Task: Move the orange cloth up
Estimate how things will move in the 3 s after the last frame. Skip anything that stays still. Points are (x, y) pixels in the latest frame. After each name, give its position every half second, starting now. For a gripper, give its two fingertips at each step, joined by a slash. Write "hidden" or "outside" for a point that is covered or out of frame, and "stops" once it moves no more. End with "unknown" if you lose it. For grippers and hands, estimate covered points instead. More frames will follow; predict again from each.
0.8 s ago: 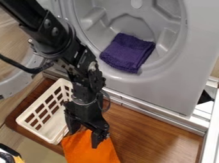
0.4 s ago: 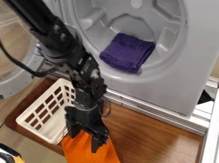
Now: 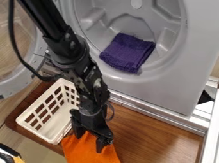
orange cloth: (90, 149) (90, 149) (104, 149) (133, 146) (152, 144) (162, 144) (158, 146)
black robot gripper: (78, 138)/(99, 152) (82, 148)/(102, 161) (96, 148)/(117, 161) (125, 143)/(146, 157) (144, 139)/(165, 154) (155, 138)/(175, 155) (151, 142)/(170, 160)

